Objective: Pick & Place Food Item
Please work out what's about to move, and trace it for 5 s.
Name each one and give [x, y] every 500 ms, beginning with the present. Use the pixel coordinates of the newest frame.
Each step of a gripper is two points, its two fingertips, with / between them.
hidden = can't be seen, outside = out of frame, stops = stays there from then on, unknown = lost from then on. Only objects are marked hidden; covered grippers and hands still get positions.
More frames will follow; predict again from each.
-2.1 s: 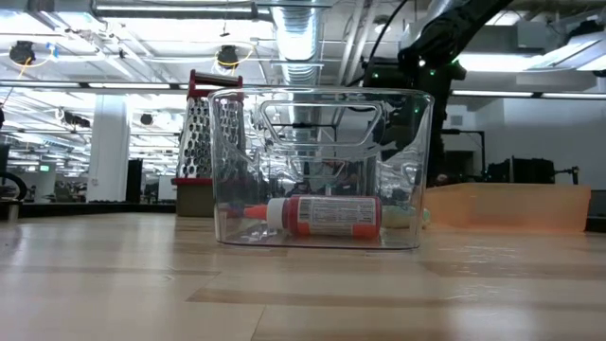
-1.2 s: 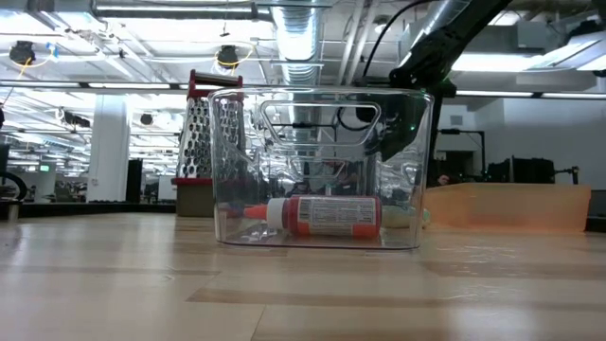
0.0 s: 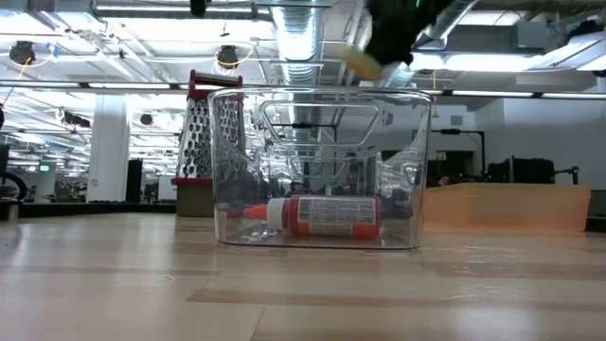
toy donut with pale green icing: [361, 63] [332, 25] [321, 19] [315, 16] [312, 18] [312, 20] [307, 19] [269, 22] [223, 20] hidden hidden
robot's left gripper: outside [300, 2]/outside [297, 22]/outside [297, 23]/outside [298, 19]/[303, 4] [300, 14]/[302, 7] [297, 12]/[299, 5] [288, 25]/[290, 19] outside outside outside
robot's right gripper: [356, 72]/[359, 76] [329, 27]/[333, 32] [319, 23]/[323, 27] [310, 16]/[314, 21] [309, 14]/[314, 19] [308, 13]/[314, 19] [314, 8]/[321, 17] outside outside outside outside

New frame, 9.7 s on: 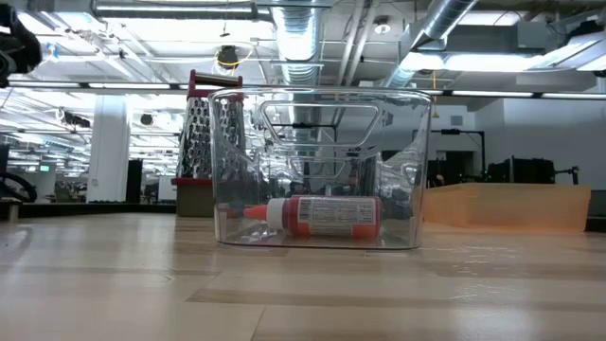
robot's left gripper: outside outside outside outside outside outside outside outside outside [188, 3]/[188, 3] [143, 21]/[143, 21]

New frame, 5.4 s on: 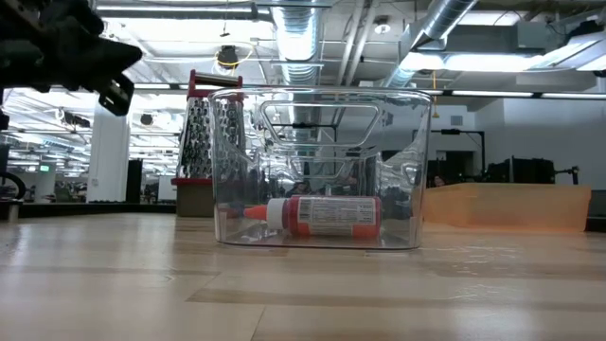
robot's left gripper: [140, 53]/[140, 53] [144, 84]/[144, 83] [148, 100]/[148, 100] [149, 108]/[148, 107] stops
robot's right gripper: outside outside outside outside outside [497, 13]/[479, 29] [510, 48]/[491, 60] stops

